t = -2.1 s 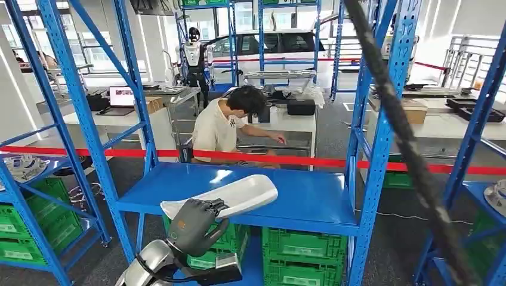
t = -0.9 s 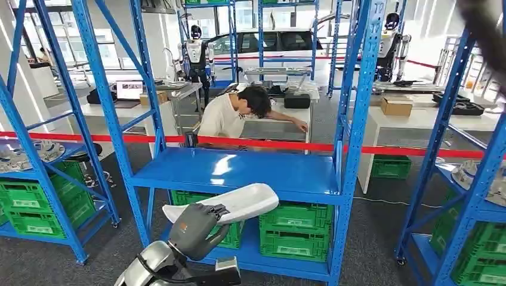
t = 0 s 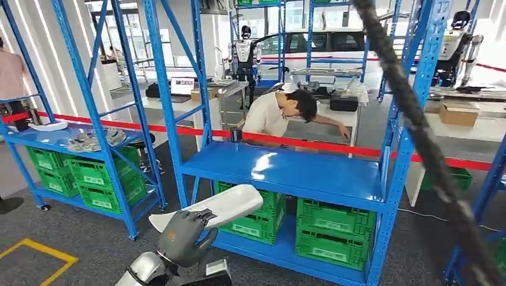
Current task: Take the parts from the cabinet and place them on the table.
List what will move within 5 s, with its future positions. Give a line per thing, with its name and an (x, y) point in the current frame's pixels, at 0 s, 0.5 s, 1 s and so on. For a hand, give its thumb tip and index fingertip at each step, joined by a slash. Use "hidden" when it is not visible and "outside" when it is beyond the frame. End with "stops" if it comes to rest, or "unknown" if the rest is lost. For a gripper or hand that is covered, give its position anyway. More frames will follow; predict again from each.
white curved plastic part: (211, 210) (206, 217) (198, 218) (196, 217) (195, 216) (188, 216) (192, 218) (195, 217) (193, 221) (191, 225) (188, 227)
left robot hand: (215, 229)/(215, 216) (210, 236)/(210, 222) (202, 237)/(201, 221) (200, 236)/(199, 220) (199, 235)/(198, 220) (195, 234)/(192, 219) (198, 237)/(195, 222) (202, 235)/(198, 220) (199, 239)/(196, 224) (197, 243)/(194, 228) (194, 245)/(191, 230)

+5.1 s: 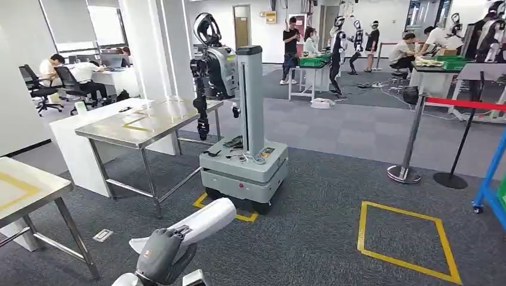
white curved plastic part: (187, 228) (184, 225) (181, 220) (175, 214) (170, 211) (152, 198) (151, 196) (155, 195) (153, 196) (151, 197) (145, 201)
left robot hand: (193, 245)/(190, 230) (191, 241)/(187, 226) (188, 234)/(183, 219) (183, 228)/(178, 213) (176, 224)/(172, 209) (157, 210)/(156, 194) (157, 208)/(156, 192) (161, 207)/(159, 191) (158, 209)/(157, 193) (156, 210)/(155, 195) (151, 215)/(149, 199)

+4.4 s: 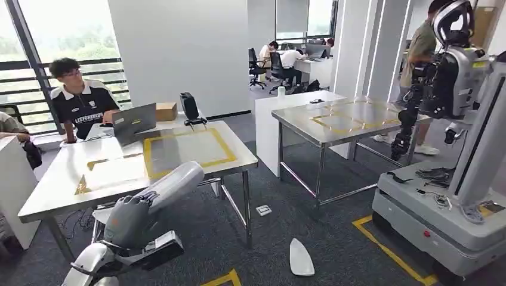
white curved plastic part: (153, 196) (146, 200) (140, 204) (134, 205) (128, 206) (124, 208) (120, 210) (107, 219) (78, 229) (56, 238) (36, 247)
left robot hand: (157, 209)/(156, 194) (152, 214)/(150, 198) (147, 217)/(144, 201) (141, 217)/(138, 201) (136, 217)/(132, 201) (133, 218)/(129, 202) (131, 219)/(125, 203) (120, 227)/(113, 213) (93, 237)/(87, 222) (69, 247)/(62, 233) (48, 259)/(39, 244)

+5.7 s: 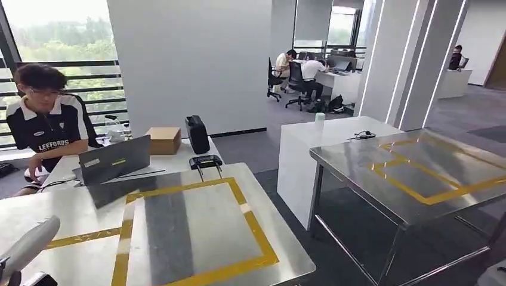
white curved plastic part: (9, 259) (37, 266) (55, 274) (68, 281) (72, 280) (71, 275) (70, 270) (78, 257) (91, 241) (100, 231) (110, 222)
left robot hand: (17, 275)/(7, 260) (29, 273)/(26, 249) (33, 277)/(37, 242) (33, 283)/(41, 238) (34, 285)/(43, 238) (35, 285)/(44, 240) (36, 285)/(45, 242) (35, 285)/(46, 246) (38, 285)/(50, 251) (61, 285)/(65, 262) (84, 285)/(81, 273)

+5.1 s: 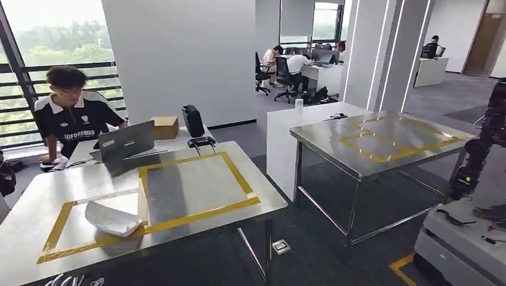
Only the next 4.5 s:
white curved plastic part: (112, 220) (123, 203) (129, 190) (132, 182) (134, 173) (136, 166) (139, 163) stops

